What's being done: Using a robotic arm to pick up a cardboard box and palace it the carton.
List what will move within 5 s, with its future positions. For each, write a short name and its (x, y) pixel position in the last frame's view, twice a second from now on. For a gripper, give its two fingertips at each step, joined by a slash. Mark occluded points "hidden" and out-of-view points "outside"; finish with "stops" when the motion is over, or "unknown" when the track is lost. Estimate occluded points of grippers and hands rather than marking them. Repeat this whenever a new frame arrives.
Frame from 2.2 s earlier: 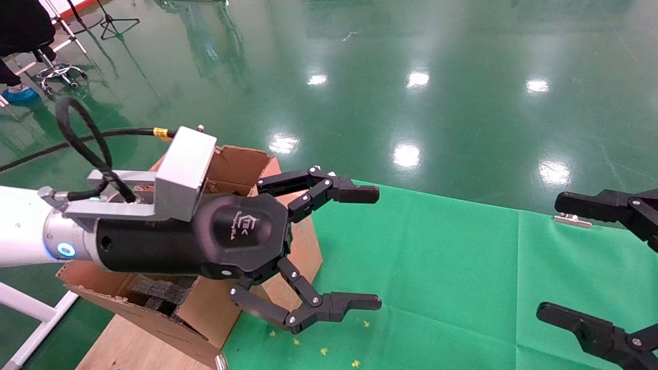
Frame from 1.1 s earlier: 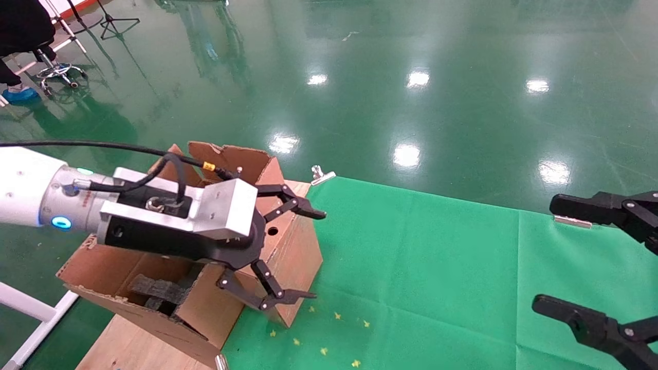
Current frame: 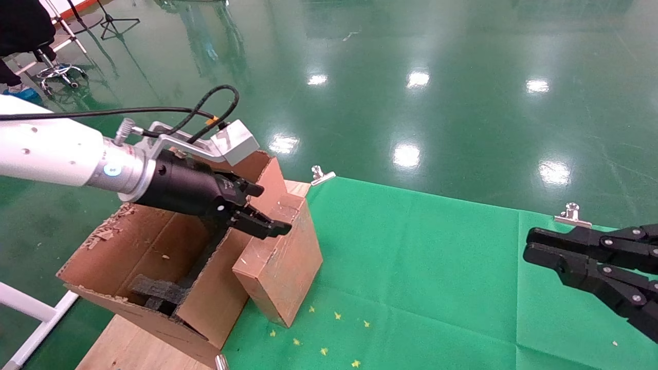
small brown cardboard box: (280, 259) (280, 259) (280, 259) (279, 259) (278, 255) (268, 217) (203, 108) (138, 177) (140, 213) (151, 229) (155, 236)
robot's left gripper: (287, 227)/(269, 195) (295, 238)/(275, 208) (297, 239)/(278, 209) (298, 238)/(279, 209) (298, 236)/(282, 212) (295, 200)/(286, 185) (224, 94)/(214, 81) (156, 144)/(146, 135) (151, 176)/(141, 169) (162, 206)/(153, 200) (163, 213)/(153, 207)
robot's right gripper: (629, 285)/(632, 266) (629, 277)/(630, 272) (629, 277)/(630, 272) (629, 285)/(632, 265) (634, 305)/(642, 251) (648, 331)/outside outside stops

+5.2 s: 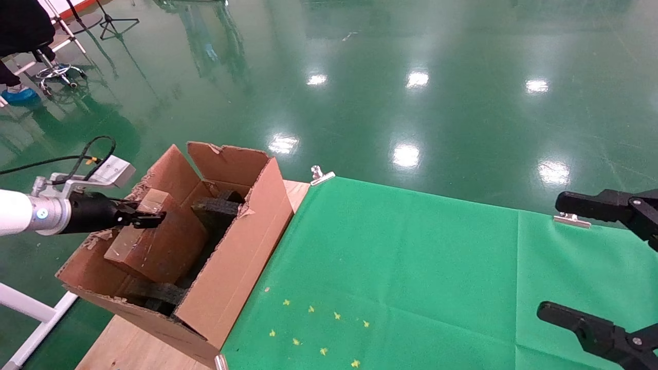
small brown cardboard box: (156, 238) (196, 277) stops
robot's left gripper: (163, 214)/(153, 207) (174, 206)/(159, 195) (209, 171)/(189, 149) (217, 167)/(196, 141) (254, 170)/(236, 139) (297, 183)/(283, 145) (337, 214)/(327, 161) (370, 276)/(368, 194) (377, 303)/(378, 208) (375, 295)/(375, 204) (375, 293)/(375, 203)

